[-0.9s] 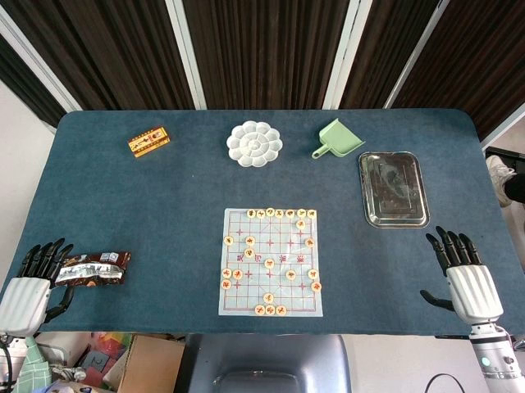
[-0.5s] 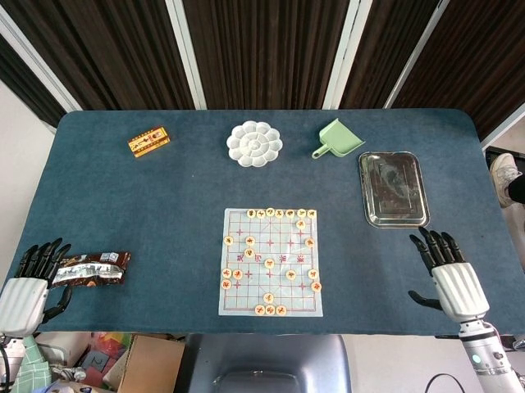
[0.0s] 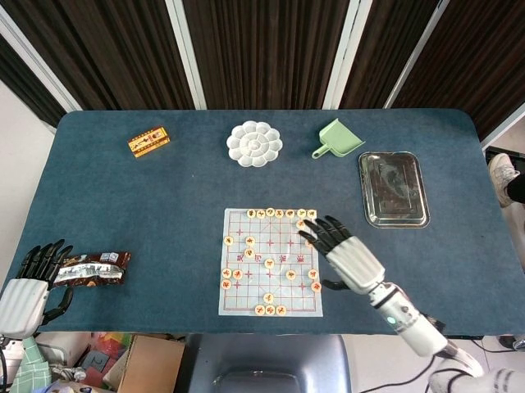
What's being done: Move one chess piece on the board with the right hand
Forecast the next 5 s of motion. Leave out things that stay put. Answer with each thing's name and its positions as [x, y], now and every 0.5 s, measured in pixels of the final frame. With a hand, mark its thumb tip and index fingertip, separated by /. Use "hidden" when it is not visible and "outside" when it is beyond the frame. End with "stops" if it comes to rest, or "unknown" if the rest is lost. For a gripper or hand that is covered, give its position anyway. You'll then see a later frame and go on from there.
round wooden Chinese chess piece: [237, 274] [237, 274] [237, 274] [237, 274] [237, 274] [237, 274] [243, 272] [271, 271] [288, 272] [291, 273] [292, 273]
right robot hand: [322, 282]/[299, 232] [262, 289]/[248, 264] [249, 277]/[240, 261] [244, 281]/[237, 267] [240, 280]/[235, 269] [237, 281]/[232, 271] [243, 279]/[238, 268] [271, 277]/[266, 267] [288, 279]/[283, 269] [291, 279]/[286, 269] [293, 279]/[286, 267]

